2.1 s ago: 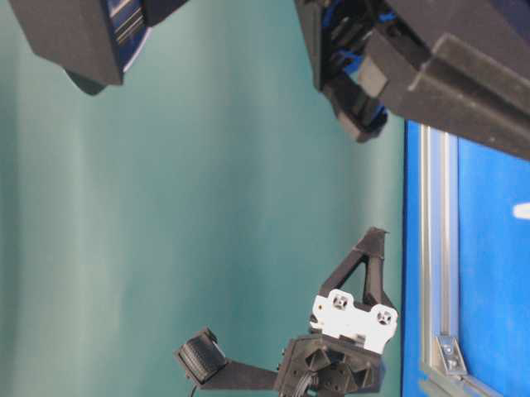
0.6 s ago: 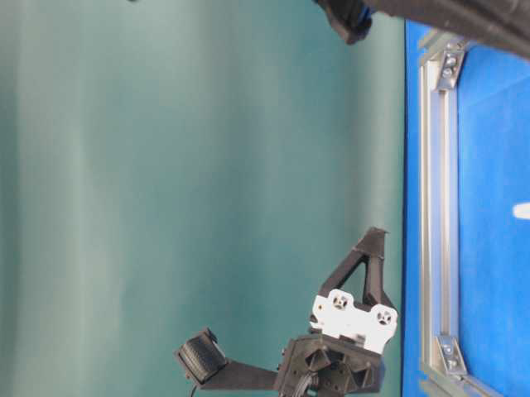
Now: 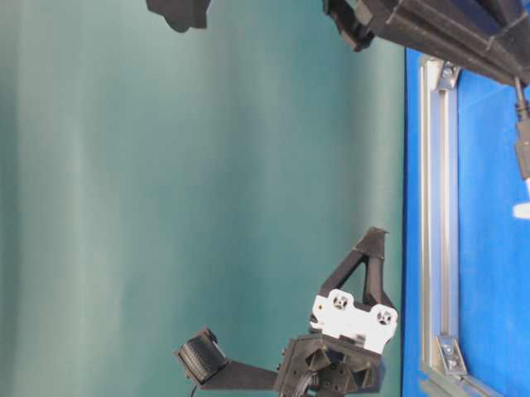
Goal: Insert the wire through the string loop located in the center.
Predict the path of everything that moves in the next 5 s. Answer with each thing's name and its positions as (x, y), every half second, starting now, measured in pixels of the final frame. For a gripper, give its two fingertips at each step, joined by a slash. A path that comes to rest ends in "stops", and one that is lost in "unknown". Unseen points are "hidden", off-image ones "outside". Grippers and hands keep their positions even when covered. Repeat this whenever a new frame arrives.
black wire with USB plug: (523, 136) (521, 139) (519, 142) (519, 142) (519, 142) (524, 195) (528, 250) (528, 250) (528, 250) hidden hidden
left gripper: (380, 230)/(376, 228) (380, 230)/(376, 228) (380, 230)/(376, 228) (380, 230)/(376, 228) (380, 230)/(376, 228) (380, 230)/(376, 228) (380, 230)/(376, 228) (381, 230)/(377, 228) (405, 237)/(401, 235) (467, 256)/(465, 253) (528, 274)/(528, 271)
right gripper: (523, 82)/(515, 84) (521, 84)/(512, 85) (519, 85)/(509, 87) (519, 85)/(509, 87) (519, 85)/(509, 87) (524, 133)/(519, 134) (528, 182)/(528, 183) (528, 188)/(528, 189) stops

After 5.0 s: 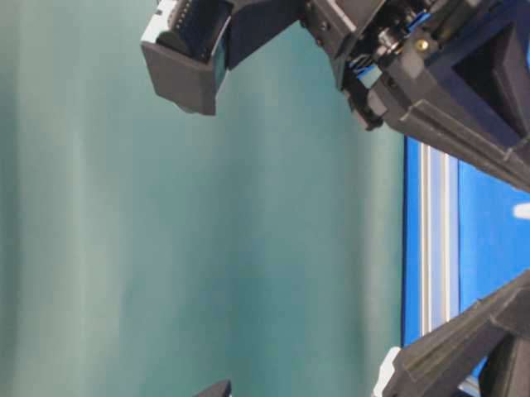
left gripper: (528, 275)/(528, 271) (528, 273)/(527, 270) (528, 287)/(520, 266) (528, 281)/(526, 260) (528, 281)/(528, 261) (528, 284)/(528, 264) (528, 285)/(528, 265) (528, 285)/(528, 265) (528, 276)/(528, 266) (528, 276)/(528, 273) (528, 285)/(528, 282)
right gripper: (528, 191)/(528, 192) (528, 191)/(528, 192) (528, 191)/(528, 192) (528, 191)/(528, 192) (528, 191)/(528, 192) (528, 191)/(528, 192) (528, 191)/(528, 192) (528, 191)/(528, 192) (528, 191)/(528, 192) (528, 182)/(528, 191) (528, 168)/(525, 189)

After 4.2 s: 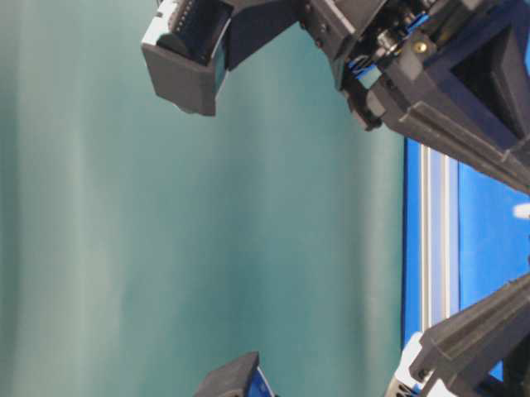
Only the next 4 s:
black wire with USB plug: (528, 248) hidden hidden hidden hidden (524, 381) hidden hidden hidden
left gripper: (528, 270)/(528, 267) (528, 279)/(528, 276) (528, 289)/(528, 286) outside outside outside outside outside outside
right gripper: (528, 191)/(528, 192) (528, 177)/(527, 190) (528, 163)/(524, 188) (528, 154)/(526, 188) (528, 153)/(526, 188) (528, 153)/(524, 188) (528, 153)/(524, 188) (528, 157)/(509, 189) (468, 161)/(427, 190)

